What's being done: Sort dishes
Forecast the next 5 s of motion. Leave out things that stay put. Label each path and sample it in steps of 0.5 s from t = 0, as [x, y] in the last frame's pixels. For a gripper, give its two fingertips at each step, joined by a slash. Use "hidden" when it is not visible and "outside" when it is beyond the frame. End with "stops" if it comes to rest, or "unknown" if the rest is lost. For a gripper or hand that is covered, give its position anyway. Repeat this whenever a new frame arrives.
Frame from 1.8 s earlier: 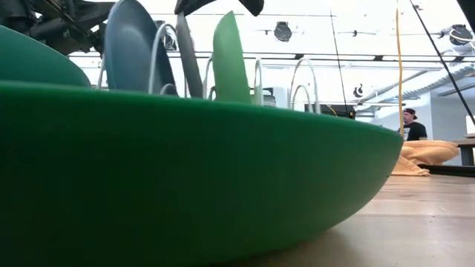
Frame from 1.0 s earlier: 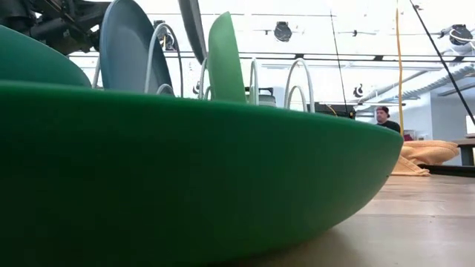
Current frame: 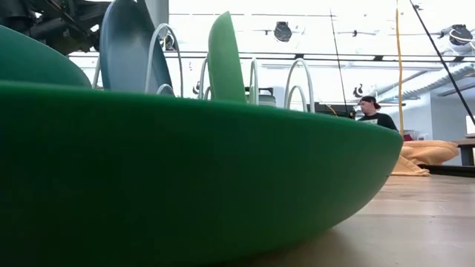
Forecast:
gray plate: [151, 4] [149, 28] [146, 52] [151, 93] stops
blue plate: [139, 84] [138, 84] [138, 84] [143, 93] stops
teal shallow bowl: [11, 83] [11, 83] [11, 83] [11, 83] [11, 83] [11, 83] [11, 83] [11, 83] [11, 83] [22, 40] hidden
robot's left gripper: [135, 19]/[125, 6] [134, 19]/[125, 6] [134, 18]/[124, 6] [134, 18]/[124, 6] [134, 18]/[124, 6] [135, 19]/[125, 7] [135, 20]/[125, 7] [135, 21]/[126, 8] [136, 24]/[126, 11] [136, 24]/[127, 12] outside
robot's right gripper: outside outside outside outside outside outside outside outside outside [6, 33]/[5, 32] outside

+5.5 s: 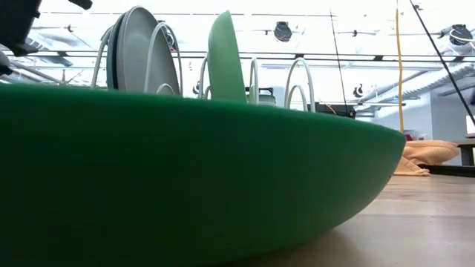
teal shallow bowl: hidden hidden hidden hidden [179, 28] [175, 59] [169, 66] [170, 67] [173, 91] [174, 98] [174, 98]
robot's right gripper: outside outside outside outside outside outside outside outside outside/[198, 4] outside outside

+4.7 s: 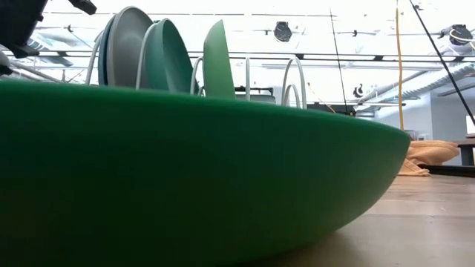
dark green shallow bowl: [163, 174] [163, 174] [163, 174] [172, 165] [204, 56] [257, 15] [300, 4] [287, 25] [274, 45] [266, 79] [264, 92]
robot's right gripper: outside outside/[325, 15] outside/[345, 145] [376, 227]/[336, 206] outside outside outside outside outside [254, 26]/[254, 27] [250, 38]/[251, 39]

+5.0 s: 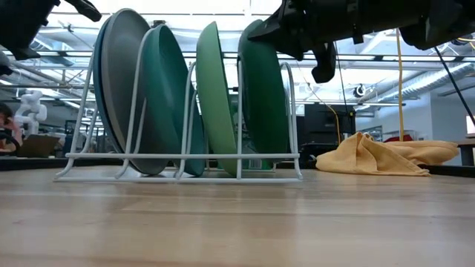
dark green shallow bowl: [264, 92] [267, 100] [281, 59] [269, 88] [267, 102] stops
robot's left gripper: outside outside outside outside outside outside outside [121, 17]/[121, 17] [129, 51]/[129, 51] [125, 65]/[125, 65] [126, 73]/[126, 73]
robot's right gripper: [250, 38]/[251, 39] [249, 15]/[258, 32] outside outside/[267, 10] outside/[264, 19] outside outside [363, 19]/[363, 19] [357, 52]/[357, 52] [352, 69]/[352, 69] [350, 70]/[350, 70]

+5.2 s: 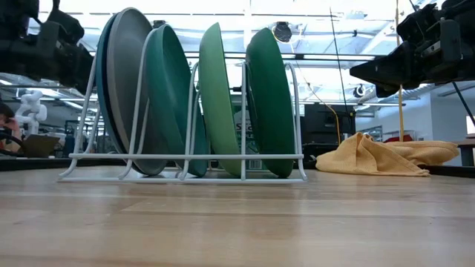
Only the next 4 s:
robot's right gripper: [350, 70]/[350, 70] [354, 66]/[353, 66] [375, 26]/[375, 26] stops

